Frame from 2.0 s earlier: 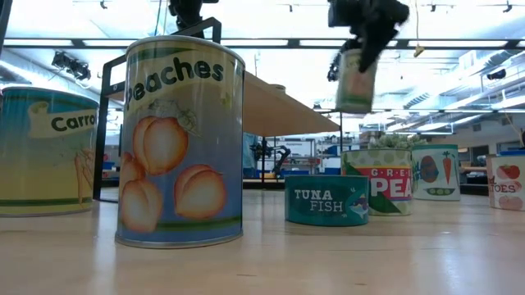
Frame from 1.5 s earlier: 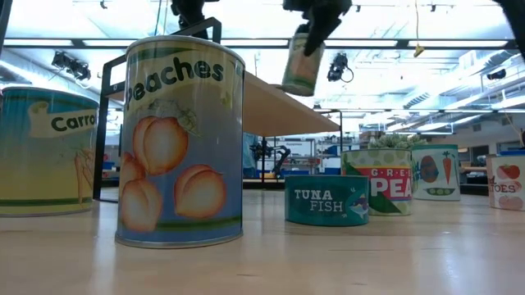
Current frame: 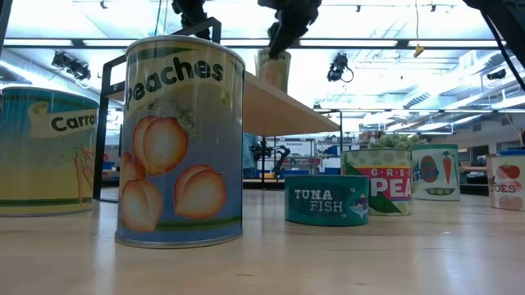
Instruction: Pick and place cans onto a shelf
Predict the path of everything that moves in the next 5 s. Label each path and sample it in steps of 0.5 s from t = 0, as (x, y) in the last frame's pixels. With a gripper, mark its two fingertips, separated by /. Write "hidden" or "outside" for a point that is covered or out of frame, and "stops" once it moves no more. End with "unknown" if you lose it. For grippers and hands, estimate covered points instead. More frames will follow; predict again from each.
oranges can: (272, 79) (272, 88) (271, 90) (269, 91) (268, 93) (269, 93) (269, 93) (266, 93) stops
robot's left gripper: (209, 43)/(209, 35) (209, 43)/(209, 35) (209, 43)/(209, 35) (209, 43)/(209, 35) (210, 43)/(209, 35) (215, 43)/(215, 36) (215, 43)/(215, 36) (215, 44)/(215, 37) (218, 54)/(218, 46) (233, 51)/(233, 45) (223, 52)/(223, 49)
robot's right gripper: (269, 54)/(263, 61) (271, 57)/(265, 65) (270, 67)/(264, 74) (266, 70)/(262, 75) (266, 65)/(263, 68) (303, 63)/(302, 70) (294, 91)/(294, 82) (281, 97)/(287, 88) (279, 90)/(287, 81) (283, 79)/(293, 78) (276, 63)/(286, 69)

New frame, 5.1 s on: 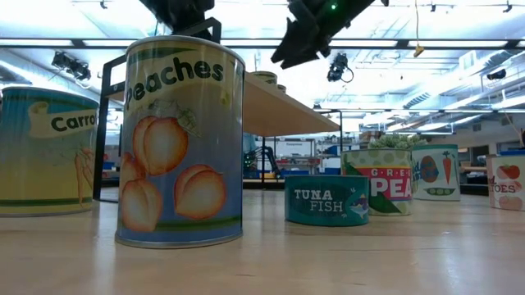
robot's left gripper: (222, 57)/(222, 54) (226, 78)/(226, 76) (226, 93)/(227, 90) (225, 100)/(226, 96) (227, 90)/(230, 87) (229, 82)/(232, 78) (218, 98)/(223, 97) (237, 103)/(242, 101) (236, 98)/(241, 96) (222, 79)/(227, 77) (217, 55)/(220, 52)
robot's right gripper: (272, 63)/(282, 69) (275, 87)/(284, 92) (277, 97)/(286, 102) (276, 98)/(284, 104) (275, 90)/(283, 96) (268, 90)/(277, 96) (274, 73)/(283, 80) (292, 64)/(300, 70) (297, 61)/(305, 68) (337, 84)/(342, 95) (383, 114)/(389, 126)

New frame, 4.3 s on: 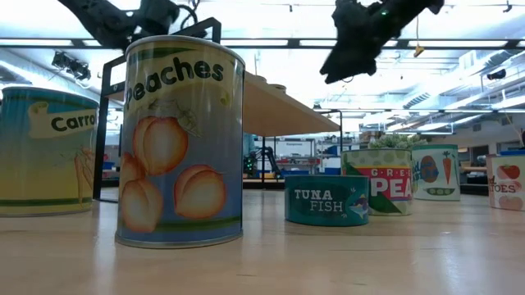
mixed vegetables can: (436, 172) (436, 172) (436, 172) (436, 172) (425, 157) (379, 109) (338, 80) (322, 88) (315, 93) (313, 97) (313, 99)
robot's left gripper: (227, 80)/(232, 78) (219, 63)/(223, 60) (214, 58)/(218, 54) (211, 63)/(214, 59) stops
robot's right gripper: (320, 74)/(325, 83) (362, 102)/(368, 113) (396, 137)/(408, 149) (421, 165)/(433, 172) (427, 173)/(430, 177) (372, 96)/(371, 103) (326, 86)/(322, 93) (319, 94)/(312, 101) (313, 95)/(305, 101) (305, 96)/(302, 103) (299, 67)/(306, 76)

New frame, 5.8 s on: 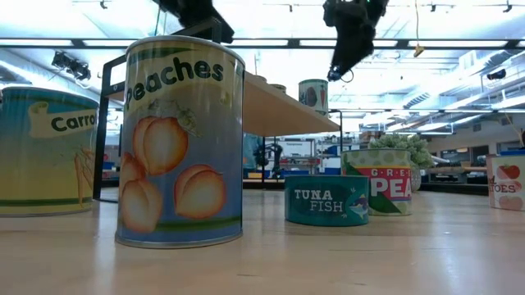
mixed vegetables can: (313, 99) (312, 99) (309, 100) (306, 101) (305, 101) (303, 101) (299, 101) stops
robot's left gripper: (233, 41)/(234, 35) (271, 44)/(274, 38) (287, 53)/(291, 48) (297, 62)/(302, 58) (304, 79)/(308, 78) (303, 83)/(307, 82) (302, 68)/(308, 64) (304, 85)/(311, 81) (303, 87)/(310, 81) (305, 86)/(312, 78) (307, 72)/(314, 65)
robot's right gripper: (332, 66)/(339, 76) (332, 88)/(339, 94) (322, 92)/(329, 96) (325, 92)/(333, 98) (316, 92)/(326, 100) (315, 94)/(326, 102) (321, 86)/(331, 97) (323, 83)/(333, 94) (307, 93)/(317, 102) (311, 97)/(322, 102) (315, 85)/(325, 95)

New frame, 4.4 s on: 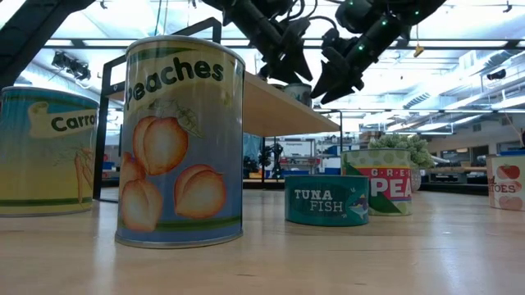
robot's left gripper: (304, 86)/(311, 79) (309, 75)/(316, 66) (300, 77)/(307, 69) (299, 88)/(307, 80) (300, 87)/(308, 78) (303, 84)/(310, 75) (302, 85)/(309, 77) (301, 85)/(308, 77) (301, 85)/(308, 77) (298, 79)/(304, 72) (285, 60)/(290, 53)
robot's right gripper: (311, 97)/(321, 103) (317, 90)/(327, 98) (308, 89)/(319, 98) (308, 90)/(319, 98) (310, 92)/(320, 98) (318, 94)/(327, 103) (310, 96)/(322, 102) (305, 91)/(316, 100) (304, 99)/(318, 104) (307, 95)/(320, 102) (315, 74)/(327, 86)

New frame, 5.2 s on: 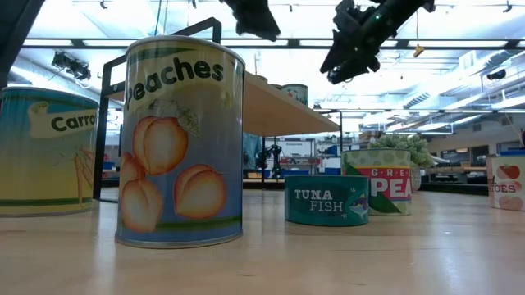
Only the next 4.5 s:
robot's left gripper: (276, 41)/(279, 35) (234, 32)/(234, 24) (199, 11)/(197, 2) (157, 8)/outside (89, 3)/outside outside outside (6, 134)/outside (40, 150)/(5, 135) (78, 139)/(75, 120)
robot's right gripper: (320, 72)/(331, 83) (328, 62)/(337, 75) (339, 61)/(342, 78) (347, 45)/(350, 67) (330, 1)/(342, 39) (332, 8)/(348, 41) (350, 25)/(357, 54) (346, 17)/(351, 47) (343, 9)/(348, 42) (342, 8)/(347, 41)

